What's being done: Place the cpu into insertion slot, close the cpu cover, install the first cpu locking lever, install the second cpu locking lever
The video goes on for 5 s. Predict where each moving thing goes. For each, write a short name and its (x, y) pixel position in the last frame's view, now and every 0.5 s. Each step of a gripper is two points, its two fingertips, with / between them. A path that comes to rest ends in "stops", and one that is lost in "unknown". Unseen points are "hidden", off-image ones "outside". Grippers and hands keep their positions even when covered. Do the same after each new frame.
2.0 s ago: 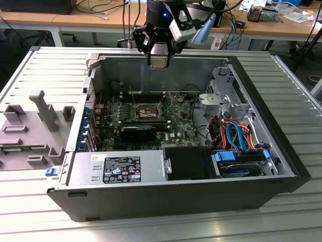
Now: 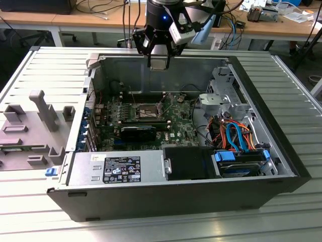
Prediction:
square silver CPU: (158, 65) (158, 65) (158, 66) (158, 68) (158, 68) (158, 69) stops
gripper: (166, 67)/(150, 66) (166, 67)/(150, 67) (166, 69)/(150, 68) (166, 70)/(150, 69) (166, 71)/(150, 70) (166, 71)/(150, 71) stops

